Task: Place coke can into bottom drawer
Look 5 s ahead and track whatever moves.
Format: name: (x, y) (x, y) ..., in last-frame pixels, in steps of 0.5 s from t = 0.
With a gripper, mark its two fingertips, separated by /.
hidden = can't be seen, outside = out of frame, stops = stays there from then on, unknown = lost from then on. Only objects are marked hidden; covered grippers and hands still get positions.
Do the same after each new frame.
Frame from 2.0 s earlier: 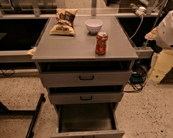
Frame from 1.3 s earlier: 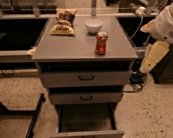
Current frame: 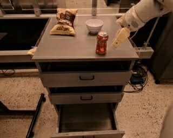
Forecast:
red coke can: (101, 43) (101, 43) (101, 43) (101, 43) (103, 44) (108, 47) (114, 54) (113, 61) (109, 76) (103, 93) (101, 106)
robot gripper with yellow fingers: (112, 48)/(116, 21) (108, 48)/(111, 26) (103, 49)/(106, 30) (100, 47)/(102, 35) (102, 46)/(103, 38) (108, 49)/(108, 39) (114, 57)/(113, 45) (114, 64)/(113, 52) (110, 80)/(109, 66) (104, 100)/(103, 83) (101, 112)/(101, 96)

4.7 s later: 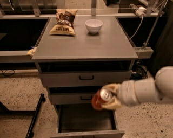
red coke can: (101, 99) (101, 107) (102, 111) (104, 114) (105, 117) (106, 118) (107, 120) (106, 121) (106, 121) (105, 120) (104, 119)
robot gripper with yellow fingers: (102, 106)/(102, 89) (101, 114)/(101, 97) (103, 118)/(102, 102) (104, 120)/(103, 107) (105, 122)/(104, 110) (106, 124)/(105, 111) (107, 125)/(106, 113) (106, 126)/(105, 115) (106, 126)/(105, 115) (105, 125)/(104, 114) (104, 124)/(103, 114)

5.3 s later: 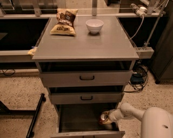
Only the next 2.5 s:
robot gripper with yellow fingers: (103, 123)/(102, 113) (103, 124)/(102, 114) (103, 125)/(102, 115) (103, 125)/(102, 115) (103, 125)/(102, 115) (104, 128)/(102, 113)

